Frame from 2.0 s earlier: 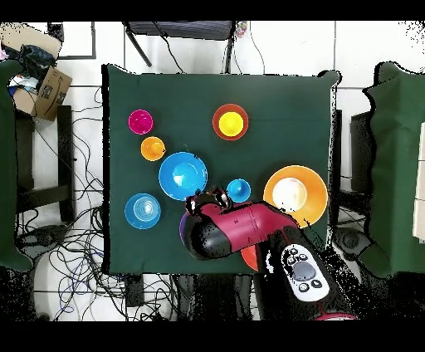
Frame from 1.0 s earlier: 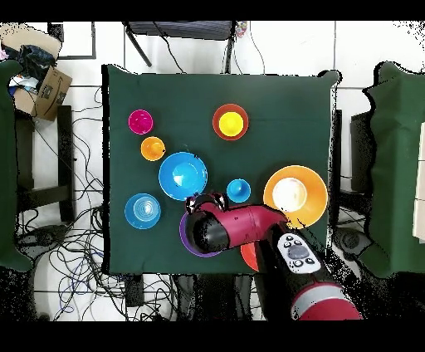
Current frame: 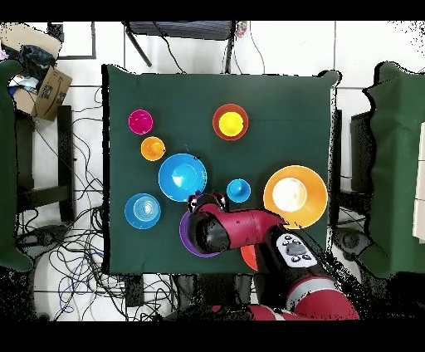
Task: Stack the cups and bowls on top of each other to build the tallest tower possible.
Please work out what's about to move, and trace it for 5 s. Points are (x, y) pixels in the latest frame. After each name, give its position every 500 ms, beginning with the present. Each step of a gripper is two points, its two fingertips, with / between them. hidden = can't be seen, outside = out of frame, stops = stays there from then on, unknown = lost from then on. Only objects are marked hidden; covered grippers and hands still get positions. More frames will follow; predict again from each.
gripper: (199, 190)/(212, 190) (202, 189)/(214, 189) (202, 193)/(214, 193) (201, 195)/(213, 195) (202, 188)/(215, 188) (204, 174)/(217, 175) (203, 175)/(215, 176) (198, 181)/(211, 182) (195, 184)/(207, 185) (192, 187)/(204, 188) (197, 187)/(197, 187)

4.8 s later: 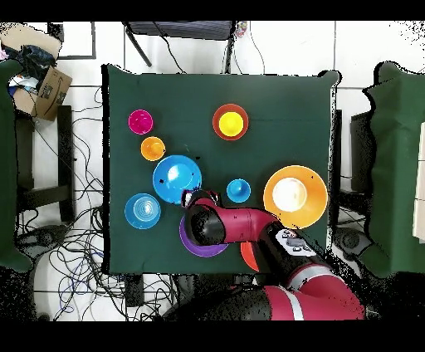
large blue bowl: (177, 179) (176, 180) (182, 181) (201, 182) (197, 186) (185, 181) (180, 159) (184, 140) (194, 131) (205, 128) (214, 133)
gripper: (197, 187)/(197, 187) (196, 187)/(196, 187) (200, 183)/(200, 183) (224, 186)/(224, 186) (228, 189)/(228, 189) (205, 189)/(205, 189) (194, 165)/(194, 165) (212, 144)/(212, 144) (221, 134)/(221, 134) (232, 132)/(232, 132) (242, 141)/(242, 141)

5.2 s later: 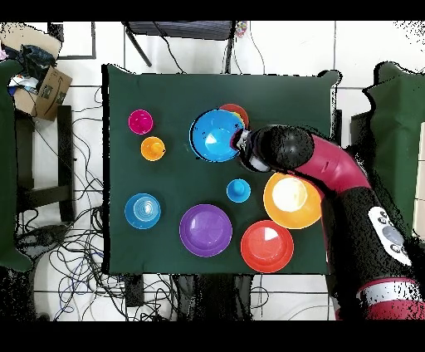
large blue bowl: (217, 135) (209, 130) (205, 126) (209, 124) (208, 127) (211, 130) (211, 129) (209, 122) (215, 118) (221, 118) (228, 118)
gripper: (241, 143)/(241, 143) (234, 138)/(234, 138) (233, 134)/(233, 134) (235, 133)/(235, 133) (233, 135)/(233, 135) (236, 136)/(236, 136) (236, 135)/(236, 135) (236, 127)/(236, 127) (243, 124)/(243, 124) (249, 124)/(249, 124) (254, 123)/(254, 123)

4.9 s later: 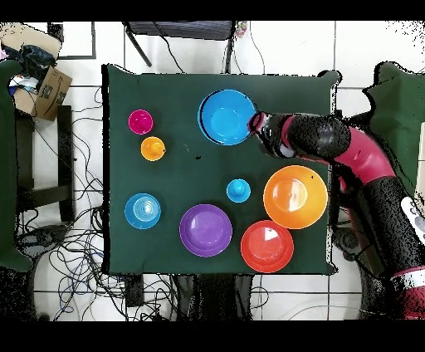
large blue bowl: (227, 118) (229, 119) (230, 120) (229, 124) (230, 129) (230, 129) (227, 126) (227, 120) (228, 118) stops
gripper: (252, 123)/(252, 123) (255, 124)/(255, 124) (255, 124)/(255, 124) (255, 128)/(255, 128) (256, 131)/(256, 131) (256, 131)/(256, 131) (253, 128)/(253, 128) (252, 122)/(252, 122) (254, 119)/(254, 119) stops

